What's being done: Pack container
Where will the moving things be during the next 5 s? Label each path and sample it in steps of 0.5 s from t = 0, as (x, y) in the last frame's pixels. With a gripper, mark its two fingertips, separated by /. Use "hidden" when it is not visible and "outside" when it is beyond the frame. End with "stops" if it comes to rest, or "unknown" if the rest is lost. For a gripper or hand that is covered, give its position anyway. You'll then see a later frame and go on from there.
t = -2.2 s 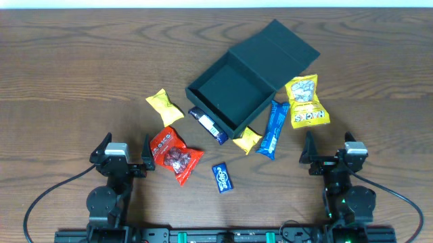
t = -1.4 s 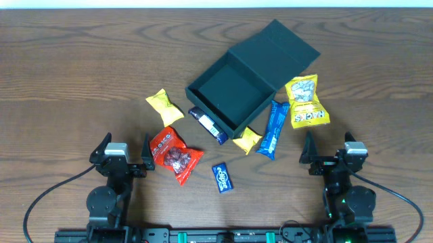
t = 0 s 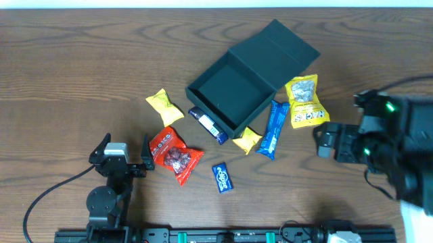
robot's right gripper: (312, 133)/(352, 137) (277, 127)/(305, 128) (258, 123)/(288, 124) (217, 135)/(246, 123) (242, 110)/(276, 100) (310, 90)/(335, 115) (323, 119)/(333, 146) (328, 113)/(356, 132) (306, 101)/(342, 99) (297, 93)/(329, 87) (290, 95)/(320, 90)

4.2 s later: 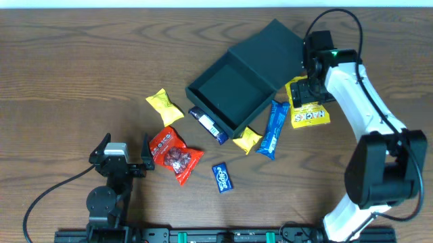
robot's right gripper: (301, 102)/(335, 96) (293, 94)/(325, 89) (290, 95)/(320, 90) (295, 101)/(322, 97) (302, 100)/(316, 99) (301, 98)/(314, 96) (294, 96)/(325, 92) (296, 101)/(327, 98) (291, 104)/(320, 101) (298, 102)/(311, 101) (297, 103)/(306, 102)

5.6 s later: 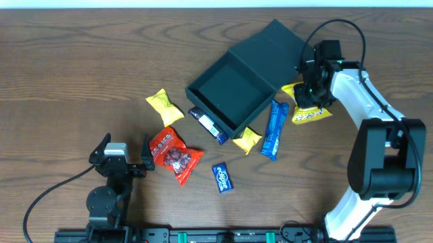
yellow Hacks candy bag: (306, 102) (312, 96) (280, 86) (247, 85) (243, 96) (242, 98) (242, 100) (240, 99) (242, 103) (244, 108) (244, 108)
robot's right gripper: (300, 102)/(306, 101) (305, 95)/(311, 93) (273, 86)/(279, 84) (238, 84)/(242, 80) (239, 100)/(240, 96) (235, 105)/(233, 101) (244, 110)/(242, 106) (241, 100)/(238, 96) (240, 104)/(237, 100) (250, 112)/(241, 101) (247, 98)/(240, 83)

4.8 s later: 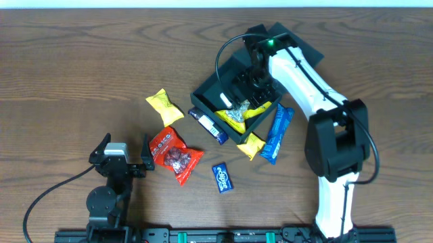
robot's right gripper: (250, 108)/(238, 93) (233, 74)/(242, 61) (233, 90)/(233, 90) (240, 114)/(240, 114) (244, 112)/(244, 112) (251, 110)/(251, 110) (246, 109)/(246, 109) (246, 112)/(246, 112) (246, 105)/(246, 105) (215, 114)/(246, 110) (185, 163)/(202, 130)

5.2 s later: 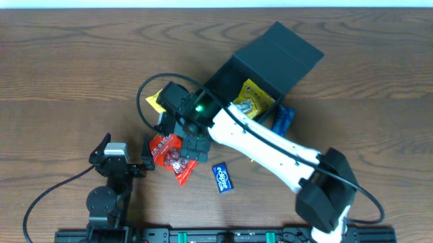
robot's left gripper: (107, 134)/(144, 135) (107, 134)/(144, 135) (107, 134)/(144, 135) (107, 134)/(143, 135) (108, 134)/(145, 136) (93, 140)/(133, 139) (142, 126)/(167, 120) (152, 155)/(168, 133) (153, 161)/(175, 136) (153, 158)/(174, 135) (161, 165)/(182, 142)
robot's right gripper: (193, 154)/(200, 121) (174, 159)/(187, 129) (190, 131)/(214, 111) (253, 106)/(287, 86) (286, 118)/(325, 103) stops

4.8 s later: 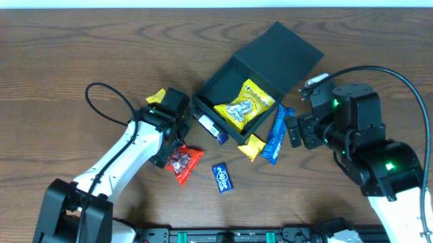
red Hacks candy bag: (174, 155) (174, 155) (173, 155) (171, 152) (169, 140) (171, 113) (189, 88) (214, 88) (223, 86) (226, 90) (224, 91)
robot's left gripper: (159, 154)/(180, 132) (166, 172)/(183, 147) (167, 169)/(181, 149) (170, 159)/(176, 152) (163, 145)/(170, 142) (166, 105)/(174, 106) (183, 84)/(189, 88) (212, 84)/(216, 89) (220, 81)/(224, 87) (226, 85)/(230, 92) (218, 85)/(227, 98)

